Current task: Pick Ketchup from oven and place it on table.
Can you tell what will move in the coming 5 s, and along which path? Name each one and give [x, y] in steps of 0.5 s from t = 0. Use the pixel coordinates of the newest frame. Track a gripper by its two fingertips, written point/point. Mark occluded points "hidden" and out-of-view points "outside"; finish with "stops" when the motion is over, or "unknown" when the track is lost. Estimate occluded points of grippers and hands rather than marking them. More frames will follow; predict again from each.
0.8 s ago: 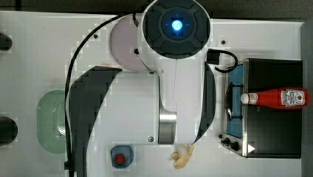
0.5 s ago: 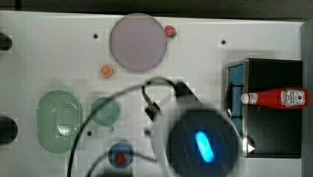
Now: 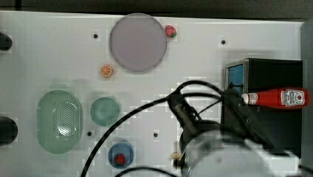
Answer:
red ketchup bottle: [277, 98] [277, 98] [277, 98] [277, 98] [277, 98] [280, 96] [282, 94] [276, 90] [250, 82] hidden [152, 91]
gripper: [202, 134]/[179, 100] [240, 127]/[228, 96] [275, 131]/[271, 102] [292, 123]/[291, 96] [289, 114]/[290, 89] [277, 112]/[277, 89] [285, 108]/[285, 91] [291, 104]/[289, 85] [252, 90]/[243, 68] [186, 75]/[172, 59] [160, 89]/[149, 75]

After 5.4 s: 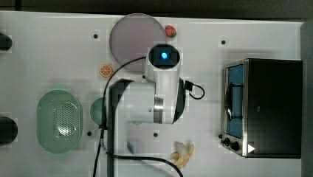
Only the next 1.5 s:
gripper: [163, 105]/[155, 92] [171, 112]/[164, 100] [173, 111]/[163, 95] [176, 83]/[162, 58]

